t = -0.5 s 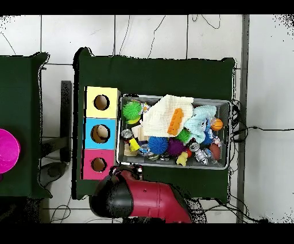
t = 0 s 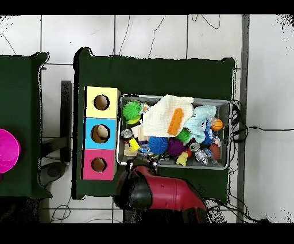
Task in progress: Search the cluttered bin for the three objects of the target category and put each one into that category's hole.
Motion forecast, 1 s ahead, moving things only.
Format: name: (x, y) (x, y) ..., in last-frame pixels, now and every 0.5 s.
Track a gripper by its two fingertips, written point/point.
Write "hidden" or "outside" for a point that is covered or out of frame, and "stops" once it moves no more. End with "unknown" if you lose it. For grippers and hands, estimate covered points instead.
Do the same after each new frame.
gripper: (142, 157)/(152, 156) (146, 153)/(155, 152) (141, 148)/(150, 146)

